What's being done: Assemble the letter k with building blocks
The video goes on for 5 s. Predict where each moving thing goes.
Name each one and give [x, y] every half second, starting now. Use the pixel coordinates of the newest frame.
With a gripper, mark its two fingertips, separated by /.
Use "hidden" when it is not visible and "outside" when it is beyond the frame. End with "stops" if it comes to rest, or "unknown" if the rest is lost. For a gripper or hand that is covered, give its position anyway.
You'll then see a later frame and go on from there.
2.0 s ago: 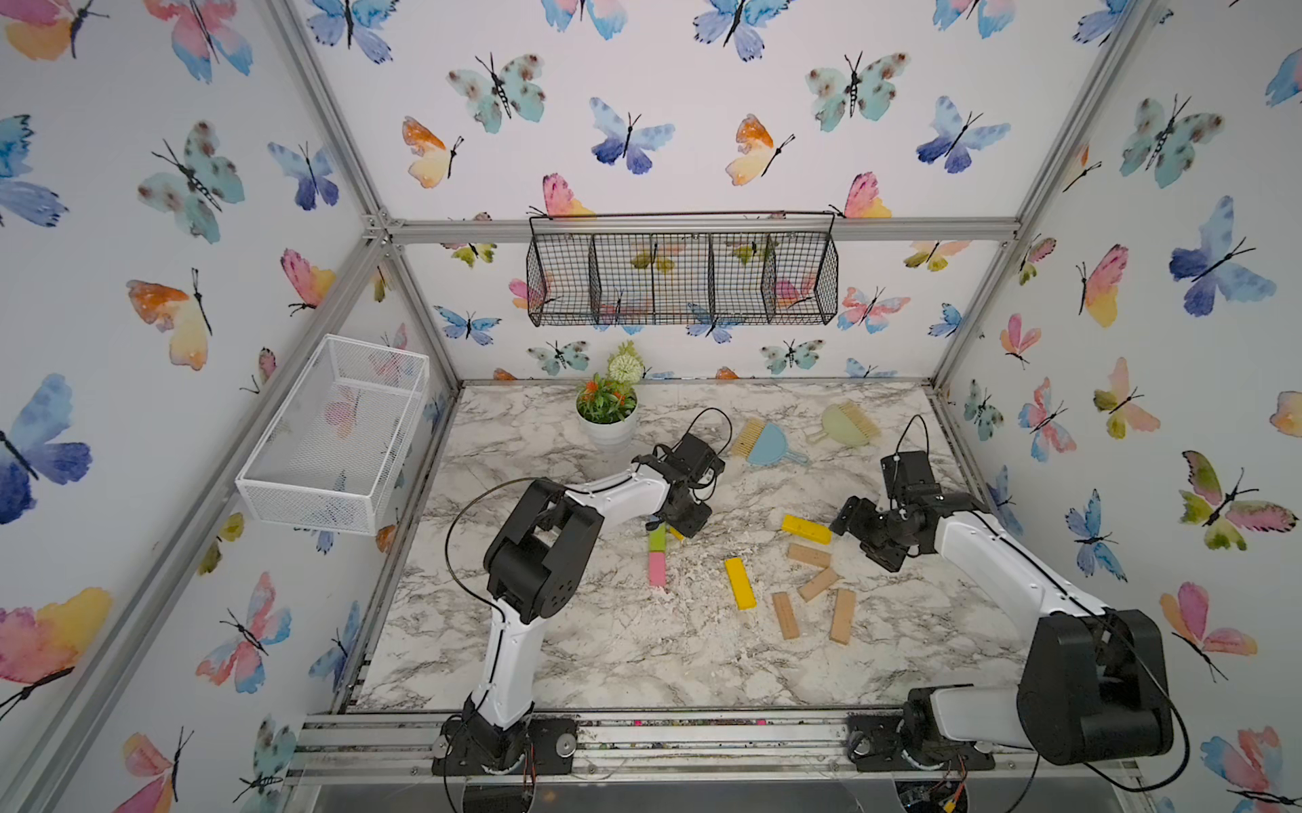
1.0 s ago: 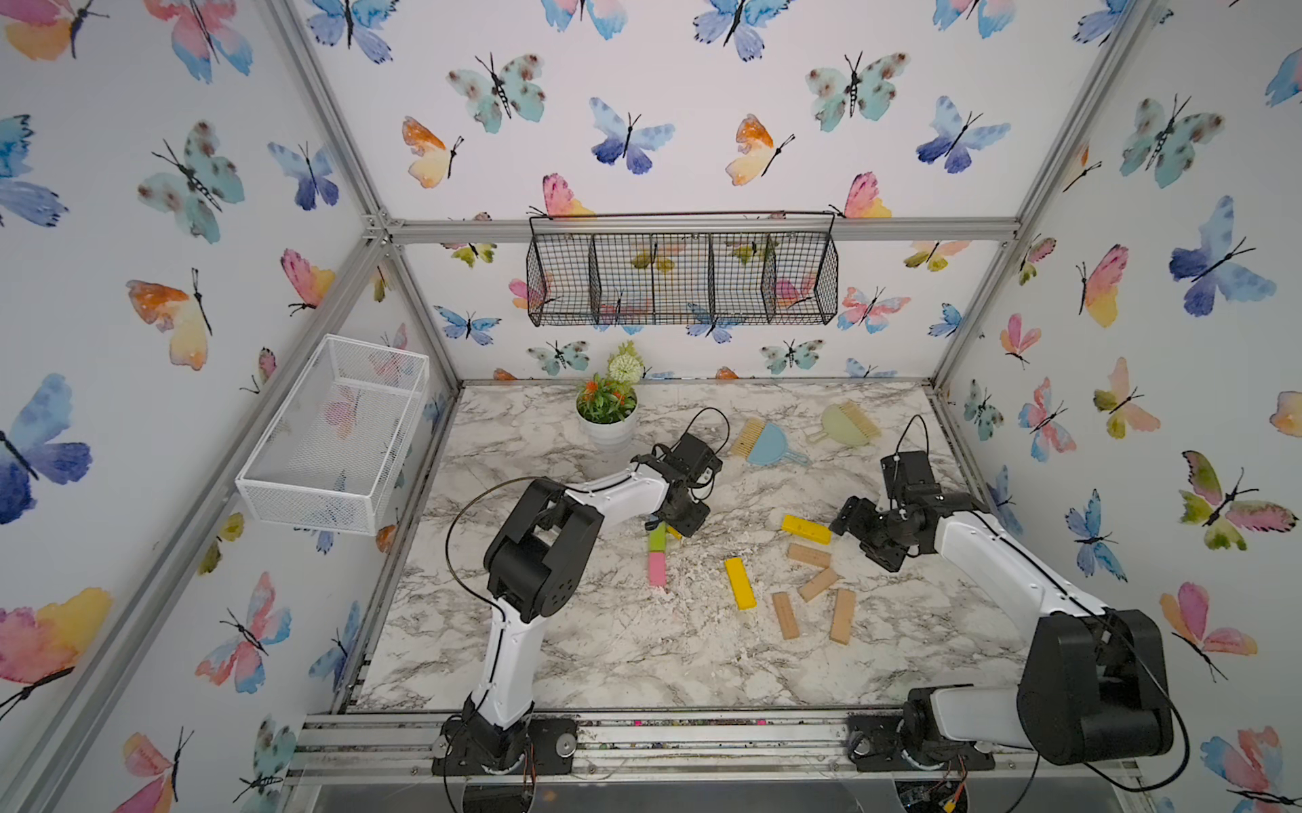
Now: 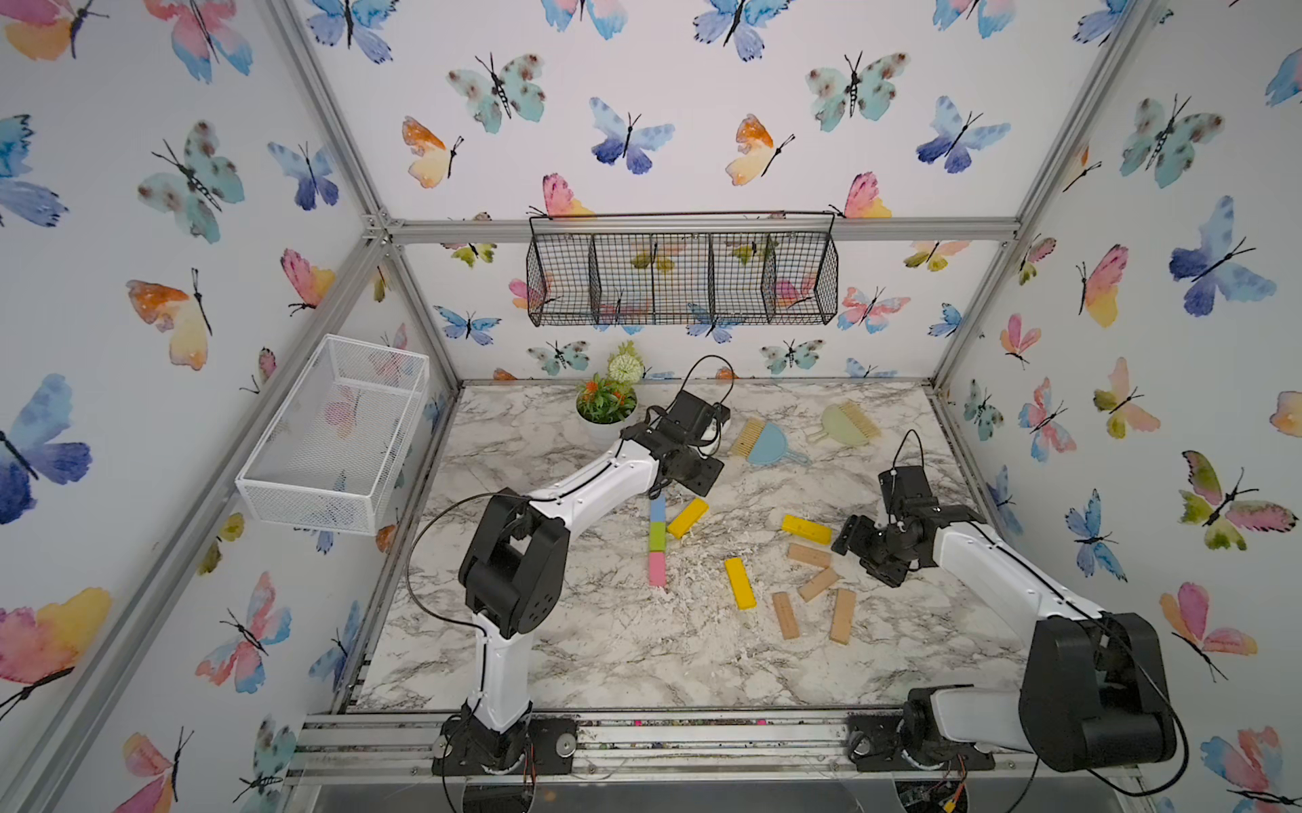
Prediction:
plain wooden block: [842, 616] [842, 616] [842, 616] [842, 616] [842, 616] [839, 609] [811, 554] [767, 536] hidden hidden hidden
robot's left gripper: [692, 464]/[716, 479] [659, 431]/[707, 449] [625, 428]/[676, 434] [621, 440]/[671, 446] [620, 440]/[670, 445] [620, 440]/[669, 445] [593, 437]/[643, 433] [568, 442]/[617, 430] [536, 455]/[581, 433] stops
robot's right gripper: [835, 545]/[866, 566] [811, 590]/[847, 604] [822, 613]/[858, 629] [827, 616]/[858, 630] [830, 616]/[853, 625] [834, 613]/[850, 619] [808, 549]/[823, 550] [747, 542]/[759, 535] [693, 553]/[702, 542] [691, 566]/[699, 554] [688, 569]/[696, 557]

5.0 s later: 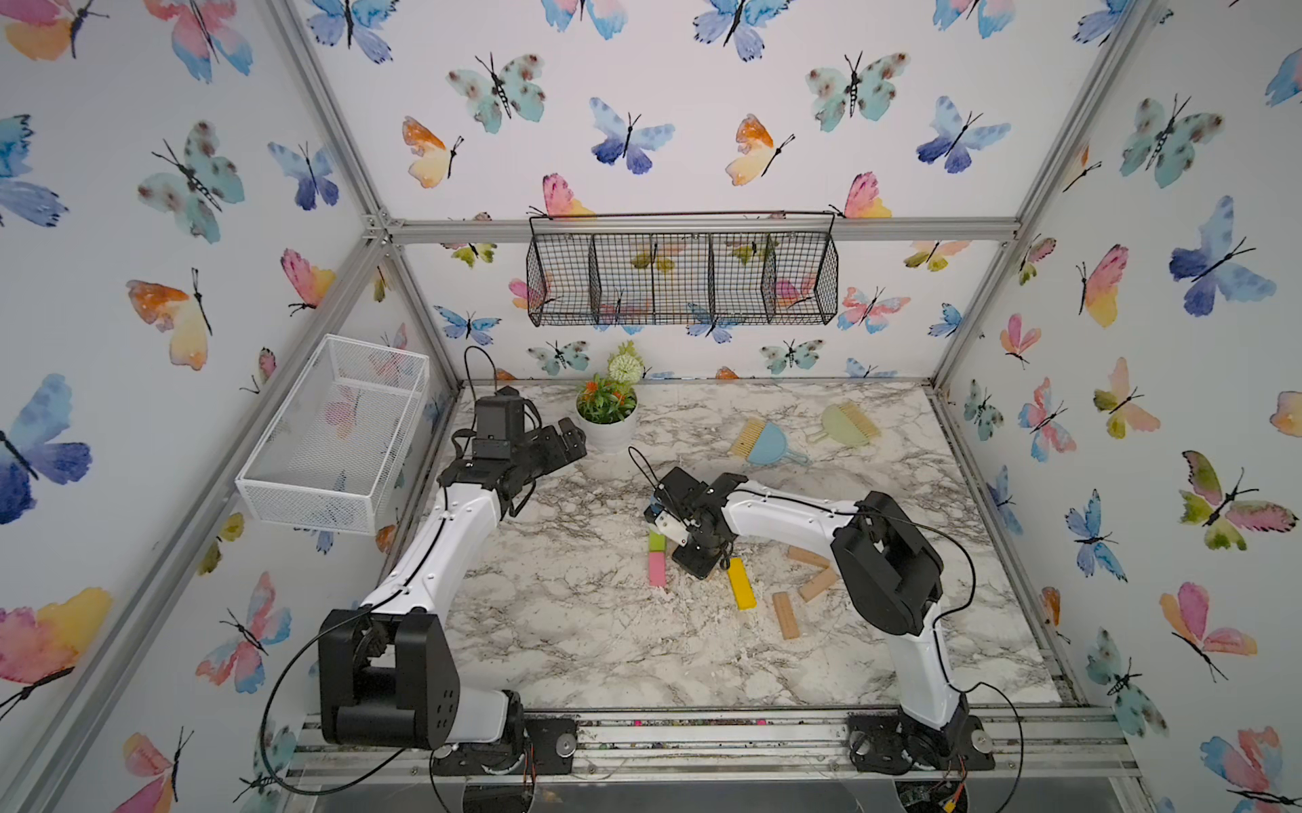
robot's left gripper: [538, 457]/[582, 435] [538, 457]/[582, 435] [538, 457]/[582, 435] [538, 457]/[582, 435] [538, 457]/[582, 435] [538, 457]/[582, 435] [542, 461]/[585, 440] [579, 524]/[625, 511] [570, 562]/[617, 554] [581, 565]/[628, 561] [593, 565]/[640, 562]
robot's right gripper: [687, 569]/[696, 557] [679, 573]/[687, 562] [676, 577]/[685, 566] [680, 573]/[689, 564] [685, 572]/[695, 563] [685, 572]/[695, 562] [680, 574]/[697, 560] [707, 501]/[733, 491] [710, 524]/[735, 515] stops

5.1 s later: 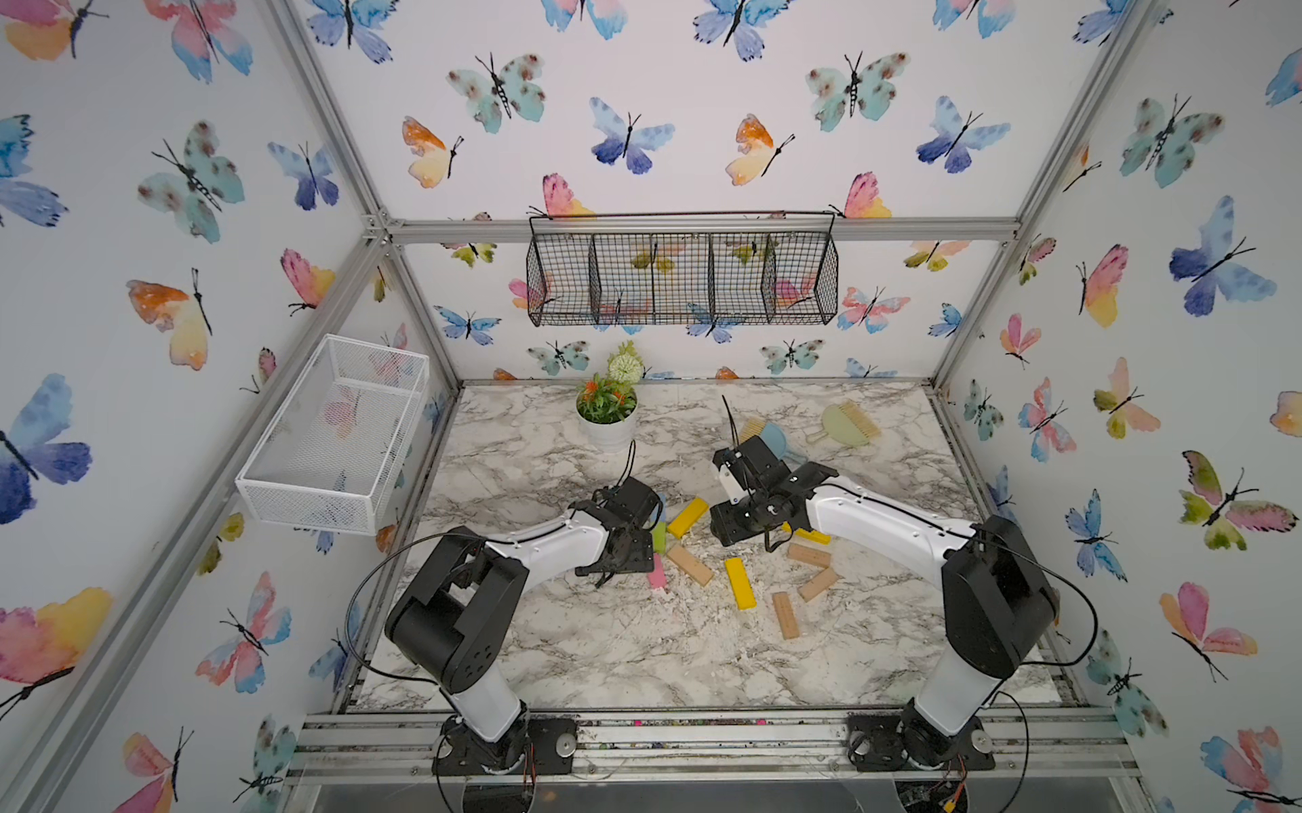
robot's left gripper: [594, 563]/[641, 560] [596, 562]/[643, 559] [597, 562]/[643, 559] [600, 559]/[646, 556] [599, 559]/[645, 555] [572, 537]/[620, 527] [567, 481]/[618, 469] [557, 462]/[607, 446] [540, 473]/[587, 451] stops
robot's right gripper: [712, 528]/[737, 519] [712, 528]/[737, 519] [712, 528]/[737, 519] [712, 528]/[737, 519] [712, 528]/[737, 519] [716, 542]/[739, 534] [730, 575]/[753, 566] [724, 581]/[746, 571] stops

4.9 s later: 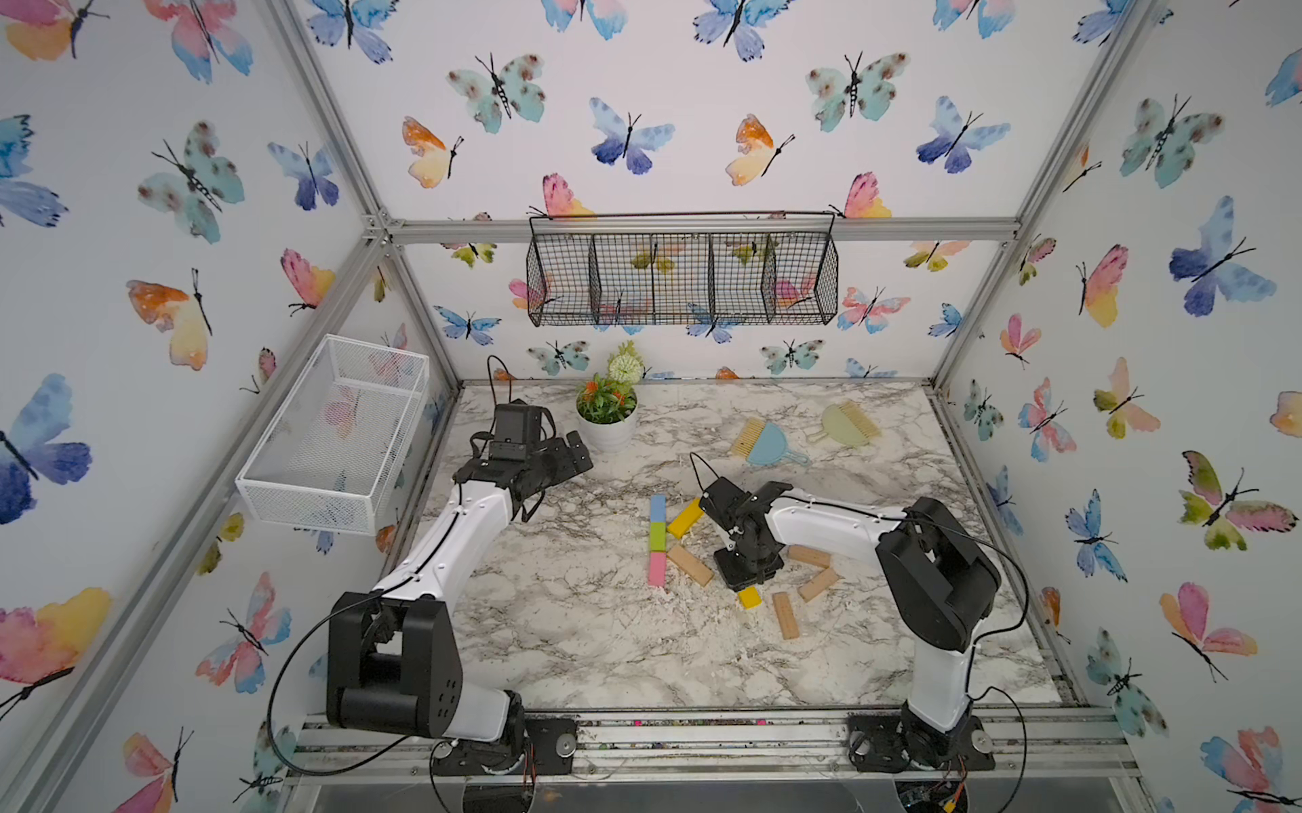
yellow block: [743, 583] [728, 543] [734, 523] [738, 508] [736, 508] [763, 511] [775, 512] [779, 511] [783, 510] hidden [783, 510]
robot's right gripper: [730, 584]/[745, 579] [718, 537]/[732, 534] [733, 490]/[747, 490] [729, 499]/[743, 499] [729, 502]/[742, 502] [764, 509]/[777, 511] [770, 505]/[784, 508] [775, 501]/[792, 505] [779, 490]/[803, 495] [759, 576]/[784, 572] [777, 616]/[802, 613]

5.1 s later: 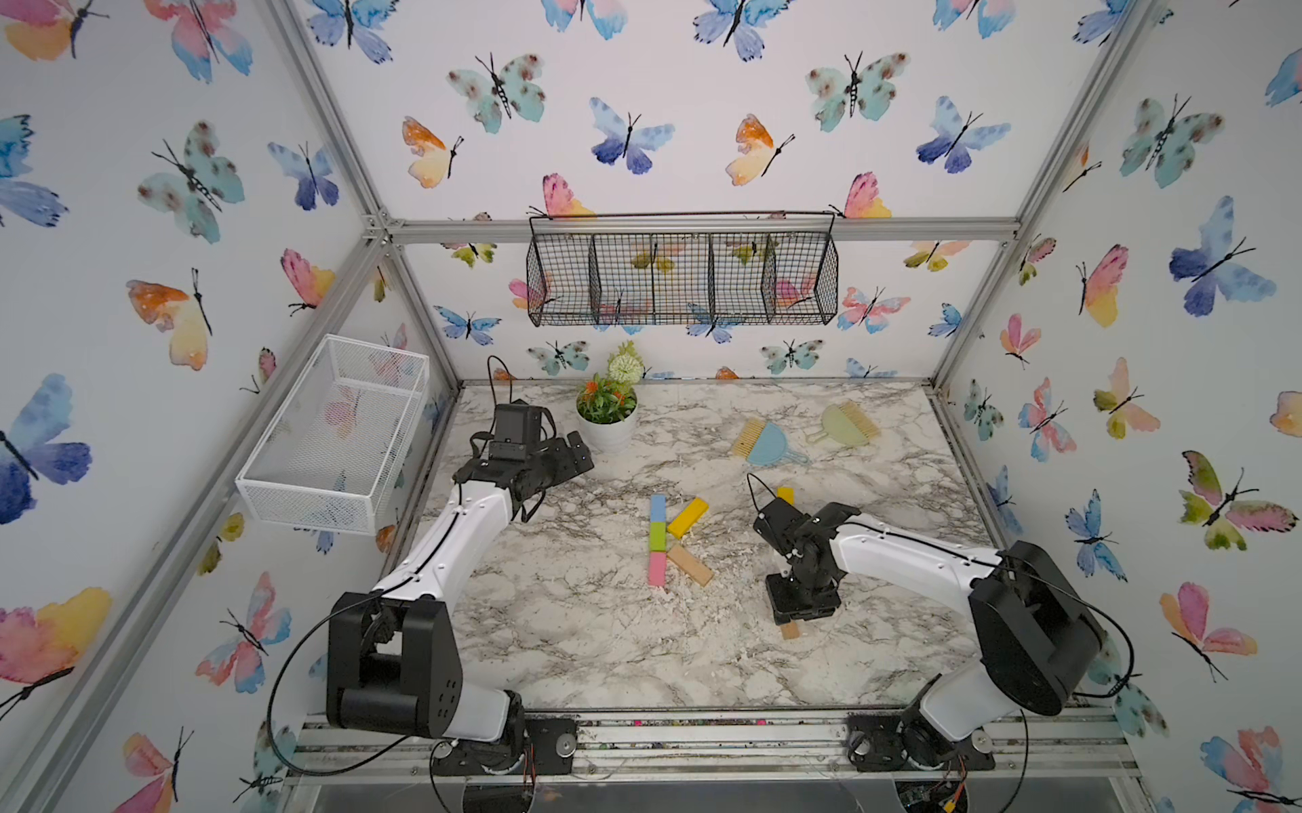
plain wooden block: [785, 614] [785, 614] [767, 584] [740, 527] [736, 510] stops
robot's right gripper: [776, 619]/[801, 616] [772, 618]/[791, 617] [768, 596]/[781, 595] [718, 512]/[730, 511] [728, 506]/[739, 505] stops

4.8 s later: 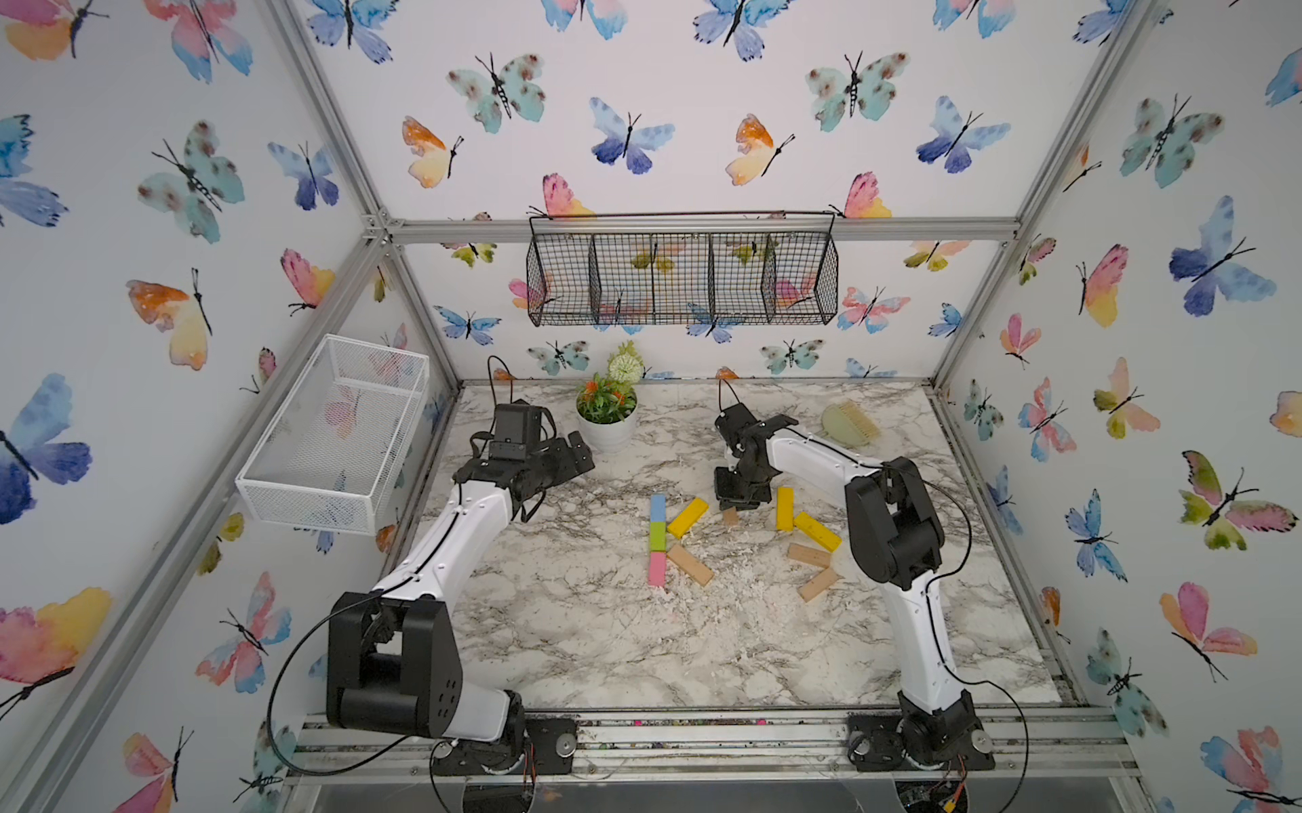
robot's left gripper: [545, 473]/[589, 452] [545, 473]/[589, 452] [545, 473]/[589, 452] [545, 474]/[589, 452] [545, 474]/[589, 452] [545, 474]/[589, 452] [545, 474]/[589, 452] [545, 474]/[589, 452] [545, 474]/[589, 452] [562, 473]/[607, 457] [740, 527]/[782, 554]
robot's right gripper: [723, 502]/[733, 503] [719, 501]/[738, 503] [724, 496]/[741, 499] [727, 495]/[741, 498] [727, 496]/[740, 498] [725, 497]/[739, 499] [724, 497]/[737, 498] [718, 495]/[738, 497] [722, 491]/[742, 494] [747, 424]/[770, 431] [897, 446]/[914, 467]

